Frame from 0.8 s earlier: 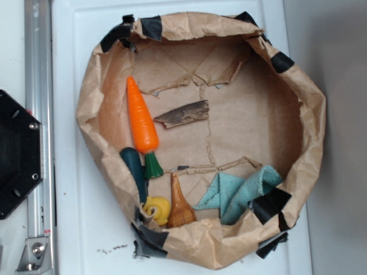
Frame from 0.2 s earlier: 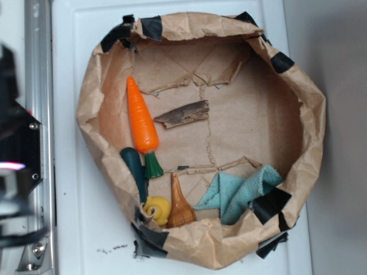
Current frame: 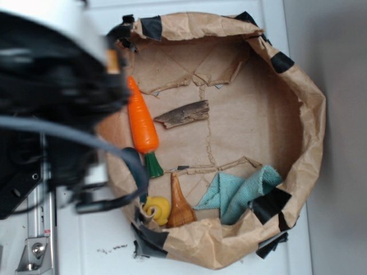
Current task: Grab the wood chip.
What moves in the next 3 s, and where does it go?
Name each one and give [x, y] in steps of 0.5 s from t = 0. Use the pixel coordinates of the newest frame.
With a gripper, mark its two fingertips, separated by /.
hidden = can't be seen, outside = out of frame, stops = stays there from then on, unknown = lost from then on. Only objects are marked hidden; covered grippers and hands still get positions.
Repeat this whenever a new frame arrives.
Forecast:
brown wood chip: [183, 115] [183, 115] [183, 116] [182, 119] [180, 123] [175, 124] [170, 124]
orange toy carrot: [143, 127] [143, 127] [143, 127] [143, 127] [143, 127] [140, 129] [138, 133]
black robot gripper: [52, 100]/[57, 155] [164, 95]/[171, 136] [185, 102]/[191, 128] [185, 107]/[189, 130] [184, 112]/[188, 132] [177, 114]/[181, 133] [173, 112]/[175, 132]

